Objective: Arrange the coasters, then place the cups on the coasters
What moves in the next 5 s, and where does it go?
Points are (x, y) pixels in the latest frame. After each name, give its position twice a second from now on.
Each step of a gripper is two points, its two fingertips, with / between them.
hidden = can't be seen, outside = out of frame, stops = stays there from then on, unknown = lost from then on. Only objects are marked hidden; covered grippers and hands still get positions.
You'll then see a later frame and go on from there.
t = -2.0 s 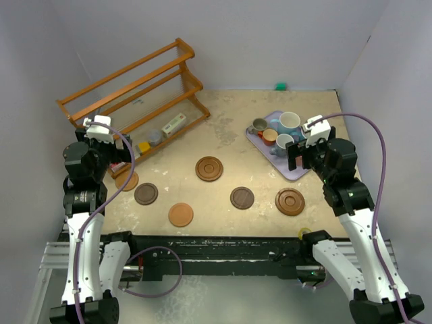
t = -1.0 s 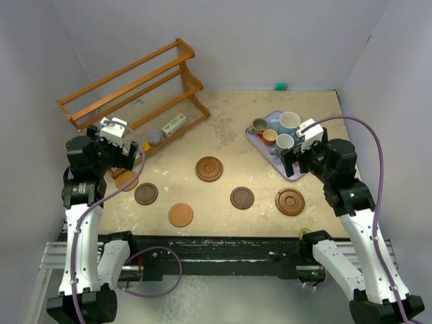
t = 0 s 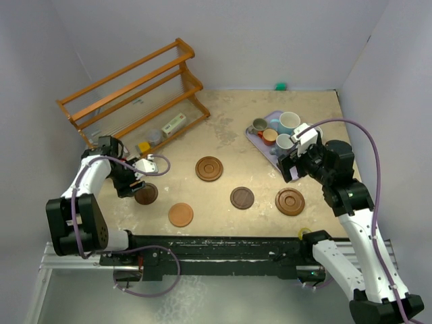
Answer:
light wooden coaster: hidden hidden (127, 180) (133, 179) (148, 177) (171, 171) (176, 169) hidden (176, 169) stops
robot's left gripper: (131, 181)/(134, 195) (131, 181)/(132, 191) (133, 184)/(134, 189) (143, 181)/(144, 186) (157, 178)/(157, 184) (184, 171)/(184, 177) (185, 163)/(186, 175) (168, 168)/(171, 185) (145, 188)/(149, 203) (142, 188)/(146, 201) (149, 190)/(151, 196)

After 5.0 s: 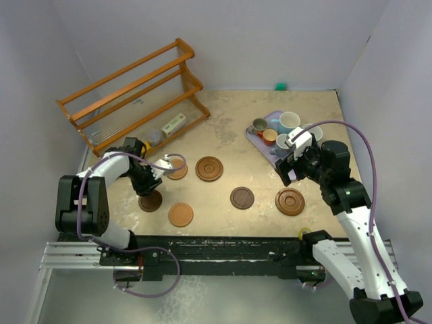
dark wooden coaster: (150, 200) (164, 198) (171, 196) stops
light wooden coaster: (180, 215) (182, 216) (183, 217) (183, 217) (183, 217) (187, 214) (196, 210) (203, 205) (204, 197) stops
robot's left gripper: (149, 190)/(151, 196) (172, 187)/(173, 191) (178, 185)/(179, 189) (178, 174)/(182, 185) (191, 197)/(188, 212) (194, 203)/(191, 216) (201, 203)/(199, 210) (211, 188)/(211, 193) (209, 182)/(208, 188) (206, 166)/(207, 176) (200, 161)/(203, 169)

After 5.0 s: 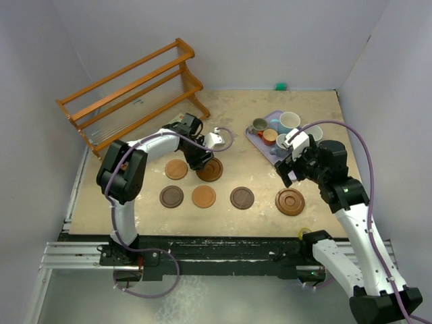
large grooved brown coaster: (209, 169) (211, 171) (230, 175) (243, 174) (257, 172) stops
dark wooden coaster: (242, 198) (242, 198) (242, 198) (242, 198) (242, 198) (242, 198) (242, 198) (238, 187) (218, 174) (209, 170) (206, 170)
robot's left gripper: (200, 161)/(203, 170) (203, 164)/(206, 169) (229, 164)/(230, 165) (252, 160)/(253, 161) (236, 158)/(241, 167) (237, 181)/(240, 192) (238, 182)/(240, 191) (231, 176)/(232, 180) (208, 164)/(209, 168) (198, 163)/(200, 166) (195, 163)/(199, 170)
robot's right gripper: (277, 170)/(296, 152) (277, 170)/(296, 152) (277, 170)/(297, 152) (275, 182)/(290, 162) (272, 189)/(285, 168) (276, 178)/(295, 161) (277, 176)/(298, 160) (278, 176)/(298, 160) (278, 176)/(299, 159) (278, 176)/(299, 160) (278, 179)/(296, 162)

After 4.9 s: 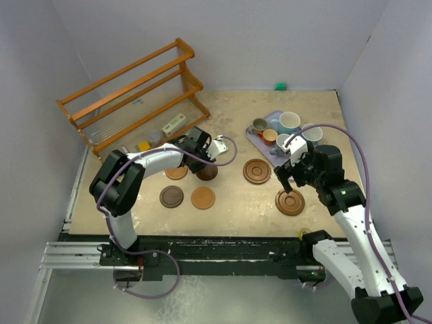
large grooved brown coaster: (257, 171) (257, 171) (257, 171) (257, 171) (255, 172) (245, 173) (241, 171) stops
robot's left gripper: (196, 163)/(200, 169) (196, 153)/(201, 161) (176, 143)/(184, 153) (168, 140)/(178, 151) (167, 143)/(177, 154) (162, 143)/(172, 154) (160, 143)/(171, 153) (158, 141)/(171, 153) stops
robot's right gripper: (278, 177)/(298, 160) (273, 183)/(287, 165) (251, 185)/(259, 165) (248, 183)/(253, 167) (249, 184)/(252, 173) (239, 185)/(241, 177) (236, 186)/(239, 174) (258, 188)/(263, 172) (286, 201)/(290, 185) (287, 199)/(289, 182) (283, 199)/(284, 182)

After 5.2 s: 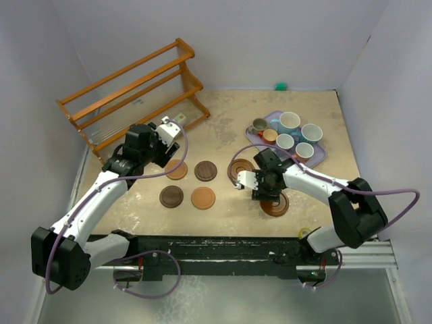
large grooved brown coaster: (274, 202) (252, 205) (244, 203) stops
robot's left gripper: (156, 140)/(170, 152) (154, 140)/(168, 151) (154, 140)/(168, 151) (154, 139)/(168, 151) (154, 139)/(168, 151) (151, 135)/(169, 149) (157, 136)/(174, 150) (163, 136)/(179, 151) stops
robot's right gripper: (269, 200)/(269, 184) (247, 202)/(245, 188) (239, 199)/(239, 186) (239, 199)/(238, 185) (243, 183)/(245, 168) (270, 146)/(281, 135) (284, 121)/(298, 116) (290, 112)/(304, 109) (294, 121)/(303, 119) (294, 122)/(299, 121) (296, 119)/(296, 119)

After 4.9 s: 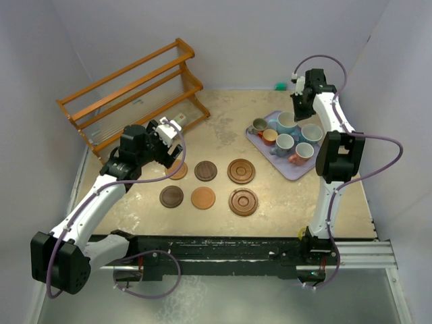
large light blue mug: (286, 123) (286, 116) (288, 101) (244, 115) (208, 138) (202, 140) (201, 140) (200, 143) stops
robot's left gripper: (164, 136)/(180, 152) (164, 136)/(179, 152) (162, 123)/(178, 140) (168, 113)/(184, 128) (178, 122)/(193, 129) (186, 128)/(198, 131) (189, 129)/(197, 131) (191, 131)/(197, 132) (186, 134)/(195, 136) (190, 136)/(196, 137) (194, 139)/(195, 140)
robot's right gripper: (296, 120)/(297, 120) (296, 116)/(297, 116) (301, 96)/(301, 96) (254, 106)/(254, 106) (214, 130)/(215, 129) (210, 131)/(211, 131) (209, 131)/(209, 131) (209, 134)/(210, 134) (208, 134)/(209, 134) (208, 132)/(209, 132) (205, 132)/(206, 131)

